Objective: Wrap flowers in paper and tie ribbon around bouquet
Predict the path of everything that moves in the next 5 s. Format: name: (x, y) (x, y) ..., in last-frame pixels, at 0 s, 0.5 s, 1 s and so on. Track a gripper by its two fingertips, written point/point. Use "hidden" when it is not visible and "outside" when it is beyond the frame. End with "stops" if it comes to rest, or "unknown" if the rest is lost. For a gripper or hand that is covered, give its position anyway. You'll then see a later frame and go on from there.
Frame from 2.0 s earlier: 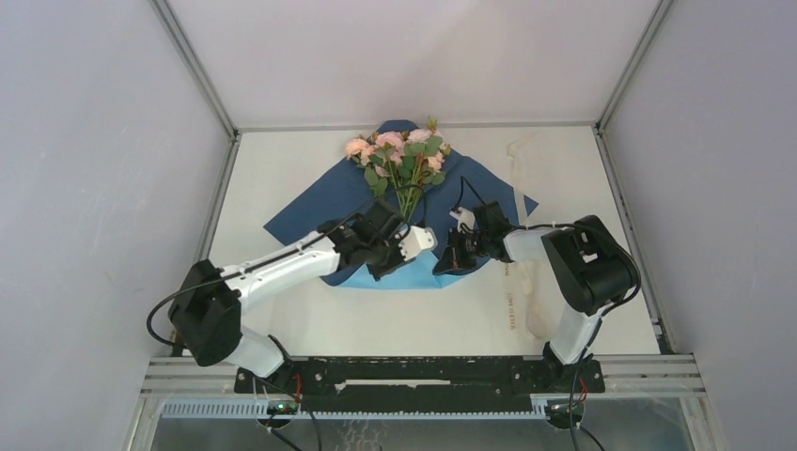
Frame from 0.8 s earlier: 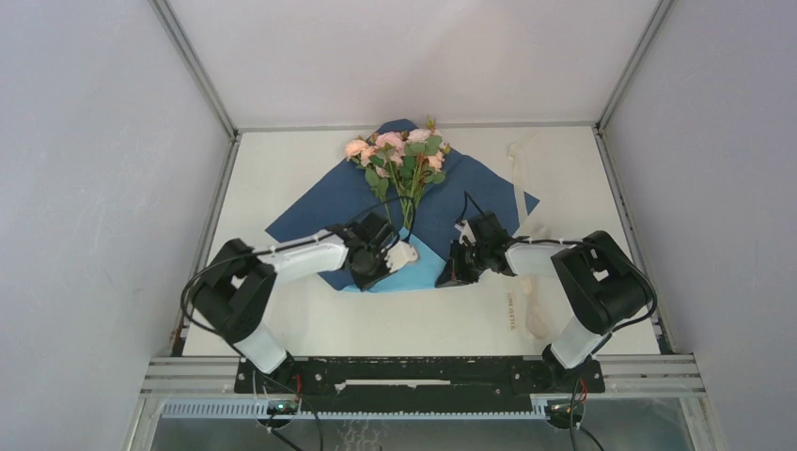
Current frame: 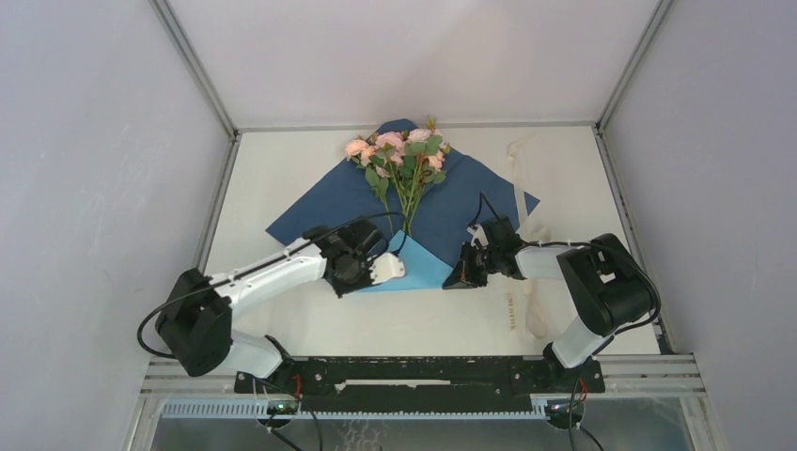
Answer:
blue wrapping paper: (398, 214) (399, 214) (400, 213) (400, 211) (398, 210) (399, 208) (401, 209) (398, 209) (387, 207) (377, 204) (377, 204)
robot's left gripper: (349, 287)/(350, 291) (409, 257)/(412, 261) (412, 257)/(415, 261) (410, 255)/(413, 260) (407, 254)/(411, 259) (404, 253)/(408, 257) (404, 253)/(408, 257) (404, 253)/(408, 257) (400, 250)/(404, 253) (399, 247)/(404, 250) (377, 232)/(391, 236)
robot's right gripper: (445, 285)/(445, 285) (448, 285)/(448, 285) (449, 283)/(462, 292) (457, 272)/(459, 274) (460, 266)/(460, 266) (440, 263)/(461, 263) (443, 260)/(465, 268) (460, 265)/(460, 265) (442, 253)/(442, 253) (411, 254)/(411, 254) (402, 265)/(402, 265)

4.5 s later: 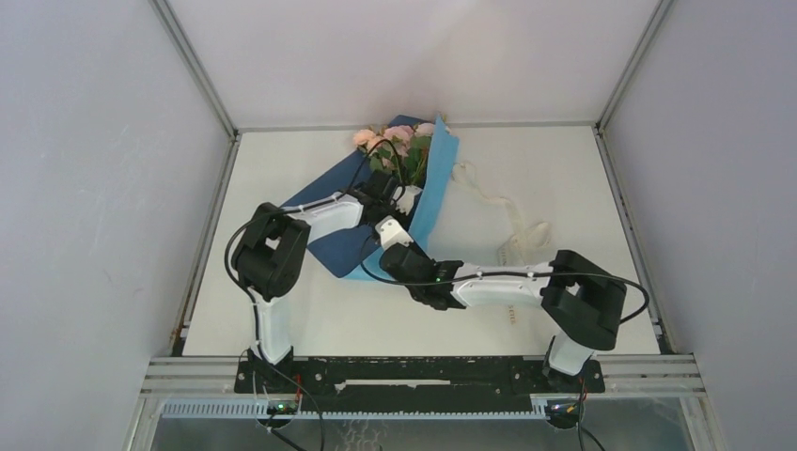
robot's left gripper: (399, 247)/(404, 250) (375, 230)/(390, 234) (378, 205)/(397, 208) (395, 221)/(395, 221) (379, 223)/(379, 223) (376, 223)/(376, 223) (374, 227)/(374, 227) (373, 235)/(373, 235) (373, 237)/(373, 237) (372, 238)/(372, 238) (389, 240)/(389, 240)
robot's right gripper: (410, 254)/(410, 254) (402, 266)/(402, 266) (402, 267)/(402, 267) (403, 268)/(403, 268) (395, 274)/(405, 261) (390, 258)/(390, 258) (405, 286)/(405, 286) (405, 246)/(405, 246) (449, 224)/(455, 227) (412, 228)/(421, 234) (439, 230)/(439, 230)

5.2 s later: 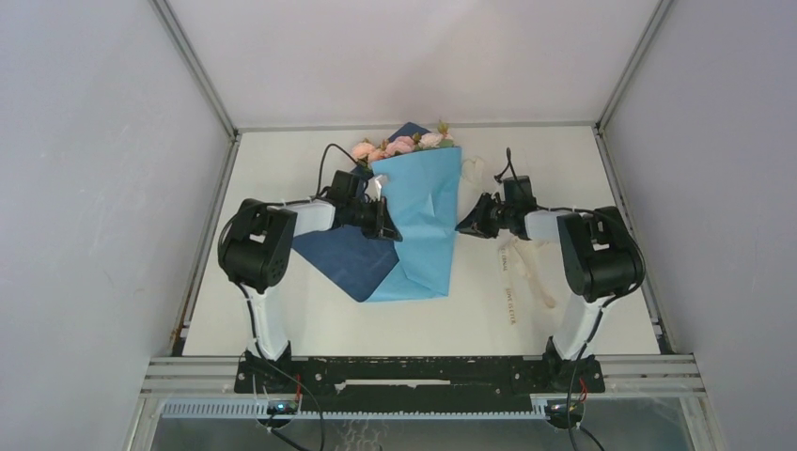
blue wrapping paper: (387, 222) (384, 221) (380, 219) (380, 219) (380, 219) (380, 219) (384, 219) (390, 216) (401, 212) (413, 208) (415, 207)
robot's left gripper: (401, 239)/(401, 239) (399, 238)/(399, 238) (353, 228)/(373, 223) (290, 232)/(313, 215) (331, 230)/(352, 215) (272, 232)/(297, 216) (305, 225)/(327, 212) (335, 223)/(335, 223) (390, 199)/(390, 199) (433, 185)/(433, 185) (434, 206)/(434, 206)
robot's right gripper: (458, 228)/(460, 229) (412, 247)/(412, 247) (406, 268)/(406, 268) (404, 268)/(404, 268) (405, 266)/(405, 266) (404, 265)/(404, 265) (407, 263)/(407, 263) (406, 263)/(406, 263) (406, 264)/(406, 264) (409, 264)/(409, 264) (420, 266)/(420, 266)

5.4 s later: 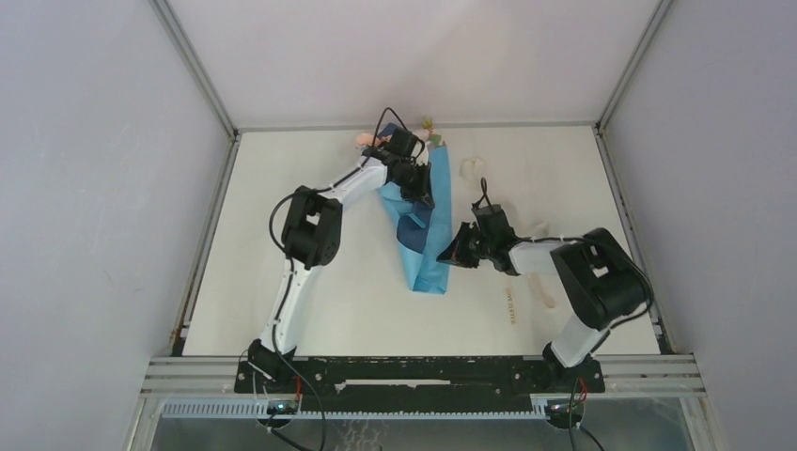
pink flower bouquet: (405, 164) (426, 160) stops
blue wrapping paper: (417, 208) (425, 207) (428, 208) (430, 208) (430, 208) (429, 208) (429, 208) (431, 208) stops
robot's left gripper: (435, 207)/(435, 207) (451, 207)/(451, 207) (447, 219)/(455, 219) (446, 218)/(462, 217) (446, 218)/(463, 217) (446, 217)/(462, 217) (439, 208)/(459, 211) (412, 219)/(417, 223) (429, 260)/(433, 274) (428, 268)/(430, 283) (429, 268)/(431, 285)
robot's right gripper: (437, 259)/(437, 259) (428, 262)/(428, 262) (437, 241)/(448, 246) (438, 227)/(447, 232) (444, 224)/(455, 230) (448, 223)/(453, 226) (457, 226)/(457, 226) (459, 225)/(459, 225) (458, 224)/(458, 224) (467, 210)/(469, 211) (483, 188)/(493, 194)

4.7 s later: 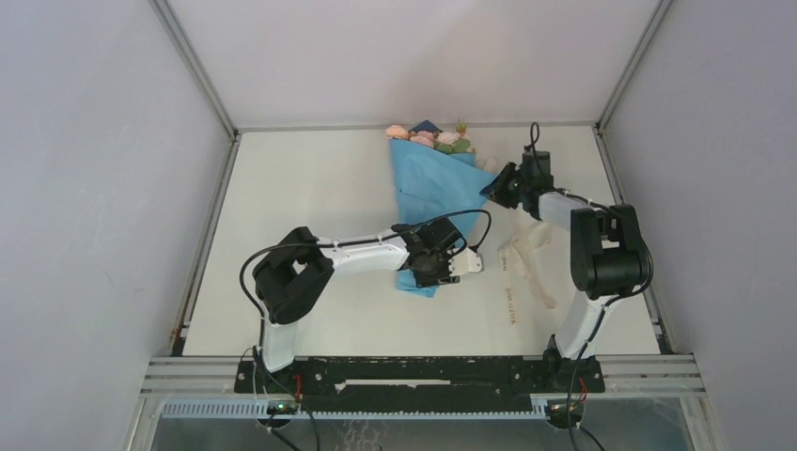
blue wrapping paper: (436, 204) (436, 204) (437, 205) (437, 208) (430, 214) (423, 222) stops
robot's left gripper: (429, 268)/(430, 284) (429, 267)/(431, 285) (429, 268)/(431, 286) (428, 270)/(430, 289) (424, 279)/(425, 298) (418, 313)/(416, 330) (406, 218)/(412, 224) (411, 230)/(417, 235) stops
robot's right gripper: (483, 193)/(487, 195) (469, 193)/(477, 198) (473, 204)/(473, 204) (503, 177)/(511, 181) (442, 224)/(442, 224) (437, 236)/(437, 236) (437, 237)/(437, 237) (429, 248)/(429, 248) (412, 295)/(412, 295) (467, 272)/(475, 273) (496, 269)/(515, 277)

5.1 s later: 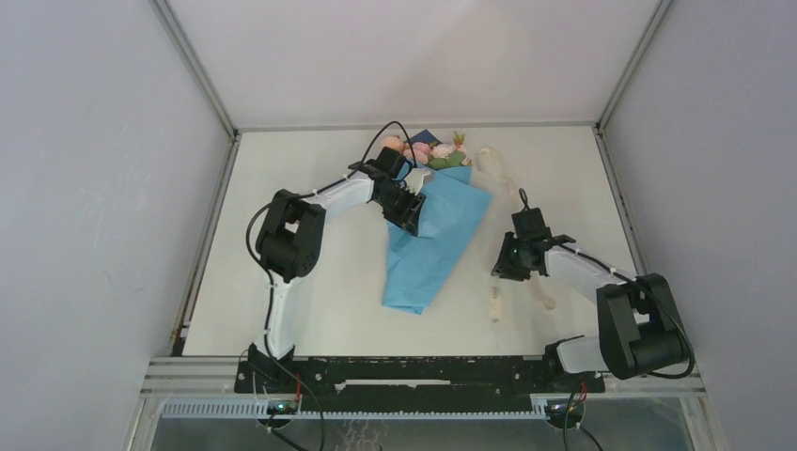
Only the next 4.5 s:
cream ribbon: (513, 240) (493, 261) (490, 265) (489, 265) (489, 265) (489, 265) (489, 265) (489, 265) (482, 275) (467, 292)
robot's left gripper: (409, 230)/(417, 235) (409, 230)/(417, 235) (409, 230)/(417, 235) (409, 230)/(417, 235) (407, 230)/(416, 235) (458, 273)/(462, 298) (462, 290)/(440, 317) (463, 290)/(448, 304) (452, 307)/(452, 307) (389, 326)/(389, 326)
robot's right gripper: (494, 274)/(499, 276) (451, 299)/(468, 303) (451, 240)/(469, 251) (444, 223)/(460, 235) (438, 224)/(438, 224) (440, 221)/(440, 221) (441, 222)/(441, 222) (442, 223)/(442, 223) (443, 222)/(443, 222) (450, 216)/(450, 216)

